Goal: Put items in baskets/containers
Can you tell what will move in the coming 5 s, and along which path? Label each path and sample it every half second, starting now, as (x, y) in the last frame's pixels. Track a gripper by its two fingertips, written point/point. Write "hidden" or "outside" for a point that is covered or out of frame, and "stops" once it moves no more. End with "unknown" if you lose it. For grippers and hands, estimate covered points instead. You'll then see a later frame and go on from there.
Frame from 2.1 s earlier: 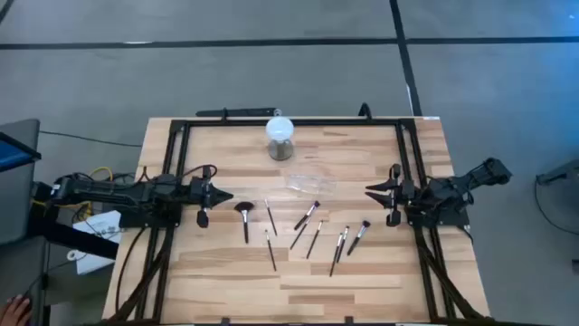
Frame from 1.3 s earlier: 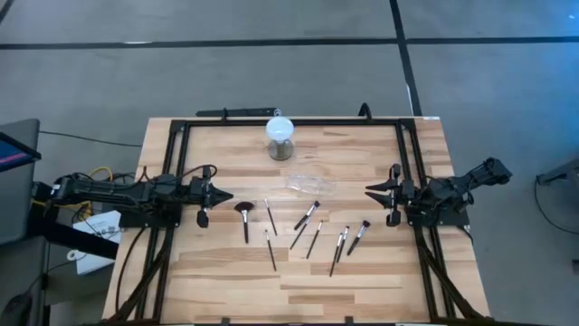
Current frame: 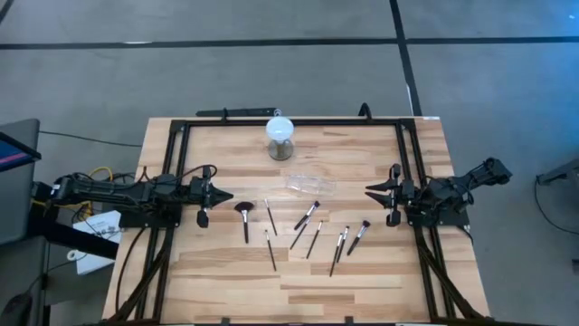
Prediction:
fan makeup brush: (245, 220) (245, 220) (245, 220) (245, 220) (245, 220) (245, 220) (245, 220) (245, 218) (244, 211) (242, 204) (246, 200)
robot's left gripper: (233, 197)/(233, 197) (233, 197)/(233, 197) (233, 197)/(233, 197) (233, 196)/(233, 196) (229, 188)/(229, 188) (240, 199)/(240, 203) (251, 207)/(252, 214) (242, 213)/(245, 218) (242, 200)/(246, 205) stops
robot's right gripper: (365, 193)/(366, 188) (365, 193)/(366, 188) (365, 193)/(366, 188) (365, 193)/(366, 188) (365, 193)/(366, 188) (365, 193)/(366, 188) (374, 182)/(374, 178) stops

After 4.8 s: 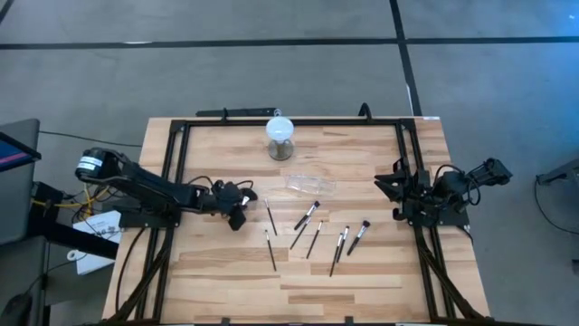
fan makeup brush: (242, 203) (251, 196) (260, 189) (261, 197) (259, 203) (259, 203) (259, 203) (259, 203) (259, 204) (262, 211) (308, 189)
robot's left gripper: (242, 200)/(246, 206) (247, 200)/(248, 202) (262, 188)/(262, 190) (262, 197)/(261, 200) (261, 204)/(260, 206) (261, 203)/(260, 206) (261, 203)/(260, 205) (261, 203)/(260, 206) (261, 204)/(260, 207) (263, 196)/(261, 202) (263, 187)/(262, 194)
robot's right gripper: (375, 181)/(375, 177) (375, 181)/(375, 177) (370, 177)/(371, 171) (306, 181)/(309, 167) (267, 195)/(267, 182) (279, 193)/(279, 180) (261, 209)/(258, 196) (260, 208)/(259, 200) (260, 207)/(259, 204) (263, 214)/(263, 212) (308, 179)/(308, 178)

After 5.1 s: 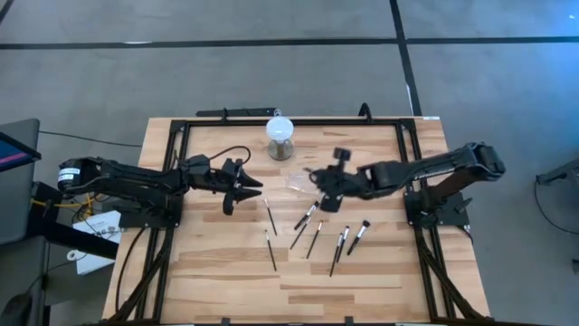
robot's left gripper: (263, 186)/(262, 193) (263, 183)/(262, 189) (262, 188)/(261, 194) (265, 205)/(263, 212) (273, 212)/(269, 218) (269, 207)/(269, 208) (266, 207)/(265, 211) stops
robot's right gripper: (319, 175)/(320, 173) (335, 178)/(336, 177) (335, 183)/(336, 177) (326, 183)/(328, 173) (321, 188)/(323, 179) (312, 193)/(313, 184) (298, 201)/(299, 192) (281, 216)/(281, 207) (277, 215)/(278, 207) (269, 215)/(269, 207) (269, 212)/(269, 209)

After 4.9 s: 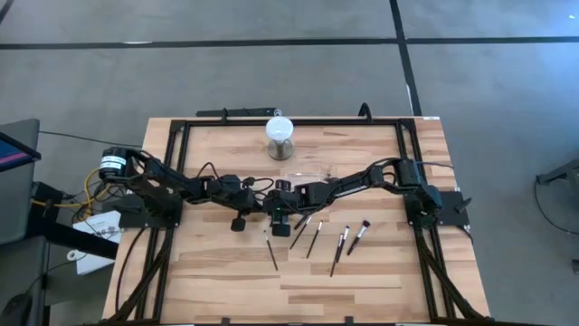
thin makeup brush: (264, 208) (267, 207) (277, 194) (293, 174) (282, 176) (270, 181) (266, 182) (265, 185) (280, 177) (297, 171) (297, 171)
robot's left gripper: (265, 211)/(264, 212) (265, 208)/(265, 210) (264, 195)/(263, 198) (254, 190)/(254, 194) (262, 181)/(262, 186) (264, 171)/(265, 183) (263, 170)/(264, 177) (264, 181)/(264, 182) (283, 172)/(284, 173) (288, 161)/(288, 161) (278, 167)/(278, 172)
robot's right gripper: (269, 213)/(269, 208) (270, 210)/(270, 210) (284, 191)/(284, 191) (300, 174)/(300, 174) (278, 185)/(278, 185) (271, 182)/(271, 182) (268, 186)/(268, 186) (269, 185)/(269, 180) (306, 184)/(306, 176) (303, 198)/(303, 190) (303, 199)/(303, 192)

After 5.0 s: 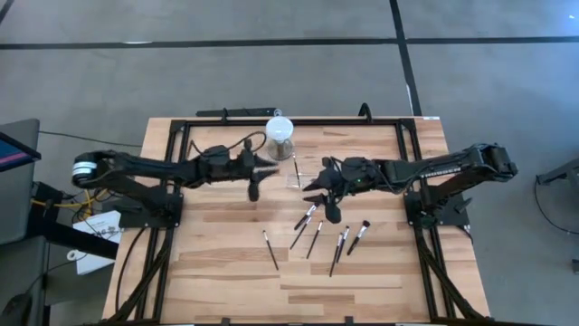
thin makeup brush: (271, 250) (271, 250) (282, 246) (284, 242) (281, 236) (279, 229) (280, 225) (280, 224) (281, 222) (284, 204) (292, 181)
slim makeup brush: (300, 234) (300, 234) (302, 231) (305, 227) (308, 224) stops
robot's left gripper: (278, 167)/(278, 172) (264, 225)/(261, 230) (270, 236)/(267, 240) (268, 235)/(267, 237) (265, 223)/(265, 223) (262, 223)/(262, 224) (263, 218)/(263, 218) (264, 218)/(263, 218) (264, 216)/(264, 218) (264, 192)/(264, 197) (250, 174)/(250, 178)
robot's right gripper: (303, 199)/(303, 192) (303, 207)/(302, 199) (300, 204)/(299, 196) (300, 204)/(299, 196) (282, 217)/(281, 208) (268, 224)/(269, 213) (267, 225)/(268, 217) (267, 222)/(268, 218) (267, 221)/(267, 220) (276, 213)/(276, 213) (279, 175)/(279, 174)

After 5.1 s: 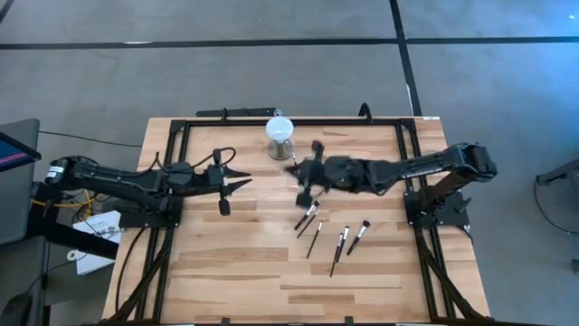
thin makeup brush: (295, 176) (297, 165) (303, 166) stops
thick makeup brush: (307, 216) (307, 216) (307, 216) (307, 216) (307, 216) (307, 216) (306, 214) (302, 210) (299, 206) stops
robot's left gripper: (251, 175)/(252, 179) (252, 177)/(253, 180) (252, 178)/(253, 182) (252, 179)/(252, 182) (252, 178)/(253, 182) (262, 199)/(262, 202) (271, 193)/(271, 196) (269, 190)/(270, 194) (269, 190)/(270, 194) (269, 199)/(269, 202) (270, 210)/(269, 213)
robot's right gripper: (284, 166)/(284, 165) (286, 159)/(287, 158) (295, 160)/(295, 160) (295, 163)/(296, 161) (293, 167)/(295, 163) (307, 199)/(308, 195) (308, 211)/(309, 205) (309, 215)/(309, 207) stops

